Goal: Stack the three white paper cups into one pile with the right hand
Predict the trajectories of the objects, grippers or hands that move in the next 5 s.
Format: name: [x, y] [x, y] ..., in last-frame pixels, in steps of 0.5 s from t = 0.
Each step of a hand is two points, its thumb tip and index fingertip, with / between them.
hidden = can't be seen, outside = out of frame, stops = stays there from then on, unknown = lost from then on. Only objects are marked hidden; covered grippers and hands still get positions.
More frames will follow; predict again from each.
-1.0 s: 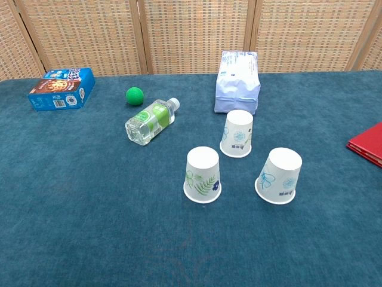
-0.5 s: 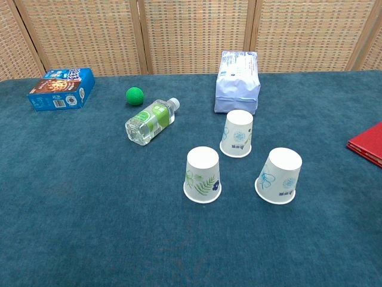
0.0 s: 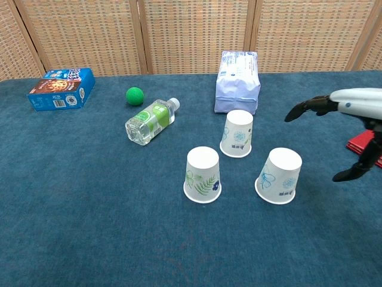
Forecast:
white paper cup with blue flowers: [279, 176] [279, 176] [279, 163] [271, 114] [259, 89] [251, 101] [246, 113] [238, 127] stops
right robot hand: [333, 179]/[285, 121] [304, 184]/[272, 145] [296, 166]/[279, 138] [291, 116]/[275, 85] [272, 90]/[263, 64] [263, 101]/[256, 77] [265, 105]/[251, 69] [257, 128]/[229, 72] [233, 180]/[194, 126] [219, 184]/[189, 146] [209, 178]/[191, 149]

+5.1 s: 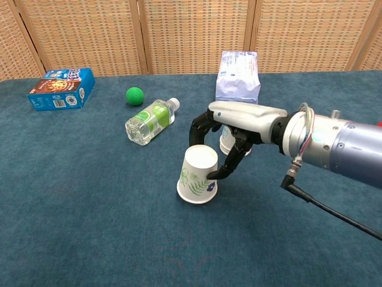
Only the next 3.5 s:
white paper cup with green leaves: [198, 175] [214, 101] [252, 83] [251, 92] [249, 97] [245, 110] [238, 129] [238, 129]
right robot hand: [207, 177]/[192, 149] [224, 102]/[210, 72] [260, 83]/[251, 59] [257, 91]/[248, 67] [255, 97]/[247, 73] [255, 103]/[241, 70] [255, 108]/[230, 51] [375, 131]/[335, 47]

